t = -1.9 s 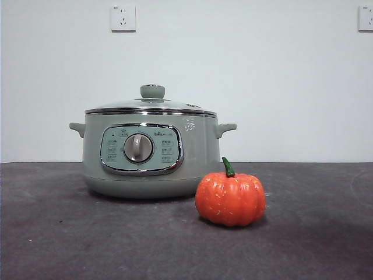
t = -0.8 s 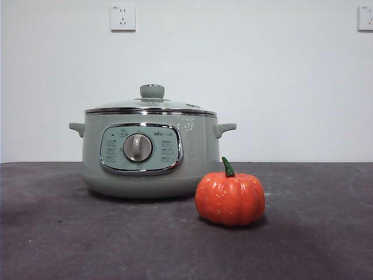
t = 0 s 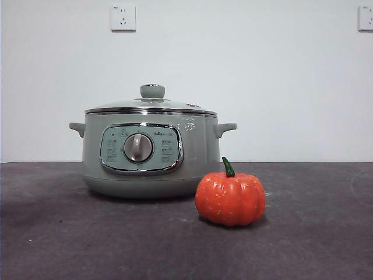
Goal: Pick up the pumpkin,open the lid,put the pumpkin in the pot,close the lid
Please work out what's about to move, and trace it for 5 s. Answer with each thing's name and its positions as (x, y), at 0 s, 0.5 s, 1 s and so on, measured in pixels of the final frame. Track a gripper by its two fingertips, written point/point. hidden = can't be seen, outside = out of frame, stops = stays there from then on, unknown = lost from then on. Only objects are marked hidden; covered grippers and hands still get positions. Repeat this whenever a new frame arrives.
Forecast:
orange pumpkin: (230, 197) (230, 197) (230, 197) (230, 197) (230, 197) (232, 171) (257, 73) (292, 23) (308, 2) (308, 2) (296, 5)
glass pot lid with green knob: (151, 103) (151, 103) (151, 103) (151, 103) (151, 103) (151, 103) (151, 103) (151, 103) (151, 103) (151, 103) (139, 89)
left gripper: outside outside outside outside outside outside (27, 33)/(55, 10) (104, 73)/(137, 59) (137, 95)/(172, 88) (140, 98)/(167, 95) (142, 96)/(163, 95)
right gripper: outside outside (266, 53)/(313, 95) (220, 134)/(270, 147) (204, 187)/(258, 186) (205, 176)/(259, 172) (223, 81)/(280, 88) outside outside outside outside

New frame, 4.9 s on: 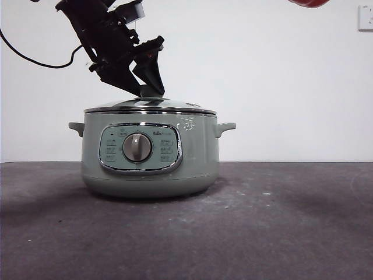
orange pumpkin: (308, 2) (246, 15) (186, 66) hidden hidden hidden hidden hidden hidden hidden hidden
glass pot lid with green knob: (151, 103) (95, 31) hidden hidden hidden hidden (96, 22) (123, 54) (146, 92) (150, 101) (150, 103)
left gripper: (142, 96)/(163, 95) outside outside outside outside outside outside outside (137, 79)/(158, 78) (142, 93)/(162, 92) (141, 95)/(162, 94)
right gripper: outside (196, 10)/(244, 32) (165, 63)/(205, 74) (137, 126)/(174, 129) (134, 143)/(176, 145) (165, 60)/(210, 64) outside outside outside outside outside

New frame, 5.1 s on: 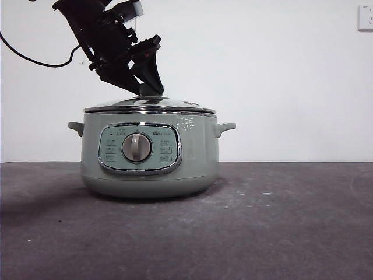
left gripper: (141, 95)/(162, 94) (140, 96)/(163, 93) (125, 75)/(159, 70) (82, 1)/(119, 0) outside outside outside outside outside outside outside

